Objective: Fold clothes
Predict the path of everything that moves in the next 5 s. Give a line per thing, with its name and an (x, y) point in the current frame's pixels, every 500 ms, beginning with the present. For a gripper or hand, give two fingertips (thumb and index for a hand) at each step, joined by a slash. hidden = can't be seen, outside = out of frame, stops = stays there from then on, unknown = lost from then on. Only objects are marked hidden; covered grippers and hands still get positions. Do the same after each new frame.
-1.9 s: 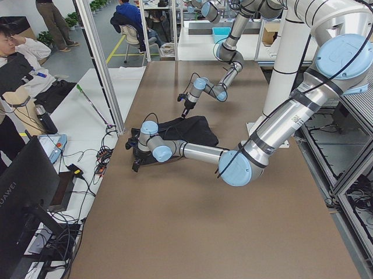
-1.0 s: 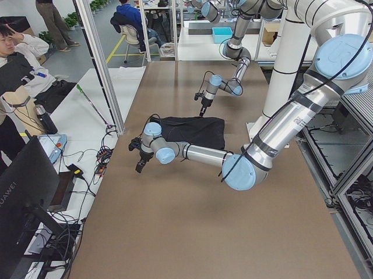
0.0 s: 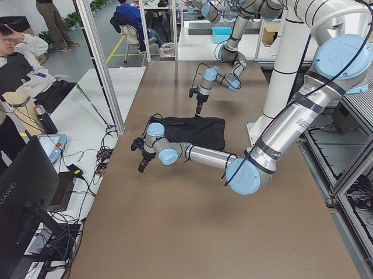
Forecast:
left gripper: (139, 170)/(142, 173) (139, 170)/(143, 173) (139, 170)/(143, 173) (139, 170)/(144, 173) (140, 170)/(144, 173) (146, 167)/(150, 169) (159, 163)/(162, 165) (192, 161)/(197, 162) (214, 158)/(219, 159) (226, 157)/(231, 157) (226, 153)/(231, 154)
hand on the right: (8, 35)/(5, 25) (8, 36)/(4, 27) (7, 36)/(3, 30) (7, 37)/(2, 32) (7, 37)/(2, 32) (7, 37)/(2, 32) (7, 37)/(3, 31) (7, 36)/(7, 27) (8, 35)/(9, 26) (8, 36)/(10, 26) (16, 42)/(16, 35)

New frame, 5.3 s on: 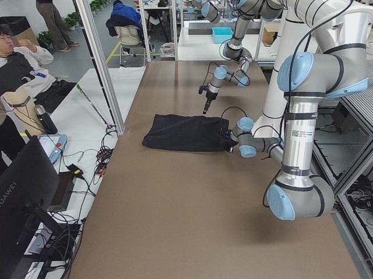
left gripper: (227, 151)/(231, 152) (227, 150)/(231, 152) (227, 150)/(231, 152) (227, 150)/(231, 152) (227, 150)/(231, 152) (227, 150)/(231, 152) (227, 150)/(231, 152) (227, 150)/(230, 151) (227, 149)/(230, 151) (224, 138)/(226, 139) (220, 127)/(223, 128)
right gripper: (203, 113)/(206, 114) (207, 116)/(210, 117) (211, 118)/(213, 119) (213, 120)/(216, 121) (215, 122)/(218, 123) (216, 124)/(219, 125) (215, 125)/(218, 126) (216, 123)/(219, 123) (217, 120)/(220, 120) (217, 111)/(219, 111) (216, 103)/(219, 103)
hand on the right: (21, 45)/(19, 41) (25, 47)/(24, 42) (23, 46)/(21, 41) (18, 44)/(14, 39) (13, 43)/(7, 38) (10, 41)/(4, 36) (10, 41)/(5, 34) (10, 40)/(4, 34) (10, 39)/(4, 33) (10, 38)/(6, 29) (10, 38)/(6, 29)

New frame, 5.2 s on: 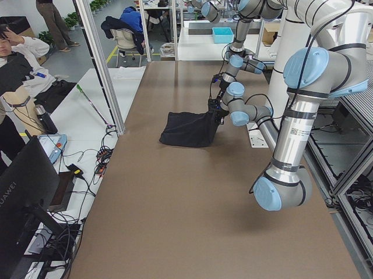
black garment: (191, 128) (187, 127) (184, 126) (182, 126) (180, 126) (179, 126) stops
green-handled reacher stick: (95, 108) (95, 108) (95, 108) (95, 108) (95, 108) (95, 108) (95, 108) (95, 108) (95, 108) (94, 107) (87, 106)
left gripper: (219, 123)/(221, 124) (195, 122)/(197, 123) (176, 123)/(179, 123) (172, 126)/(175, 127) (168, 130)/(171, 131) (166, 132)/(169, 133) (166, 133)/(169, 134) (166, 134)/(170, 135) (166, 134)/(170, 135) (167, 136)/(172, 137) (169, 151)/(173, 152)
right gripper: (216, 100)/(219, 101) (202, 102)/(204, 103) (191, 104)/(193, 104) (185, 103)/(188, 103) (180, 102)/(183, 102) (178, 102)/(181, 103) (179, 105)/(182, 106) (180, 108)/(183, 110) (177, 111)/(180, 112) (170, 112)/(173, 113) (172, 103)/(176, 103)
hand on the right: (10, 38)/(6, 28) (7, 39)/(8, 29) (7, 40)/(10, 29) (11, 40)/(11, 31) (15, 40)/(13, 32) (17, 41)/(14, 33) outside outside outside outside outside

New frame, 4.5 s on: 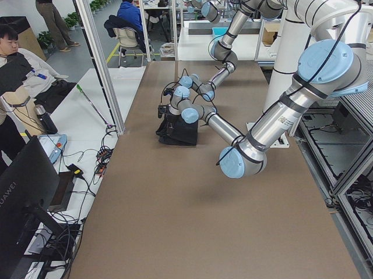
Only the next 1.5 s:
green-handled reacher stick: (95, 108) (88, 106) (81, 105) (75, 103)
left gripper: (167, 134)/(171, 135) (169, 150)/(173, 151) (171, 165)/(175, 166) (173, 178)/(177, 180)
right gripper: (170, 113)/(173, 114) (172, 104)/(175, 104) (174, 94)/(178, 94) (177, 86)/(181, 85)

